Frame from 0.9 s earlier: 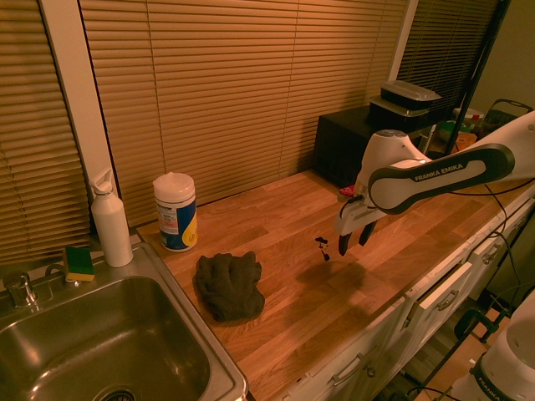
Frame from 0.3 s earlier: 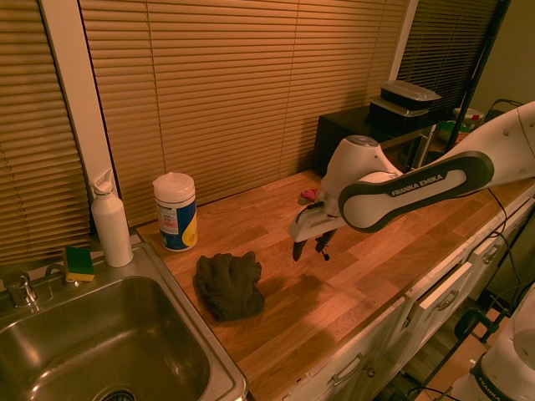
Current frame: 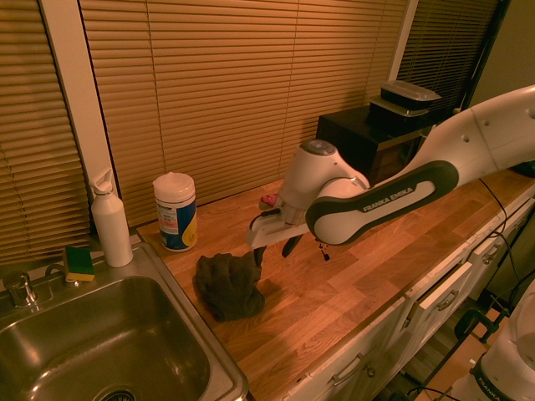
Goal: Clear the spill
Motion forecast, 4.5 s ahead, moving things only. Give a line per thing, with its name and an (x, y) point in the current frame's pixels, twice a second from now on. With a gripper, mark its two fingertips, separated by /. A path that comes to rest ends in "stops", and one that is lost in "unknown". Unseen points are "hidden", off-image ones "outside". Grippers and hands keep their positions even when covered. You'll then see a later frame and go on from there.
dark gray cloth: (229, 286) (229, 286) (228, 286) (231, 283) (261, 266) (296, 251) (329, 236) (333, 241) (308, 260) (277, 281)
gripper: (287, 254)/(261, 262) (249, 274)/(221, 284) (250, 274)/(223, 283) (250, 272)/(235, 277) (273, 258)/(270, 259) (307, 244)/(305, 245) (344, 233)/(342, 233) (350, 232)/(348, 232) (318, 261)/(316, 262) (284, 272)/(282, 273)

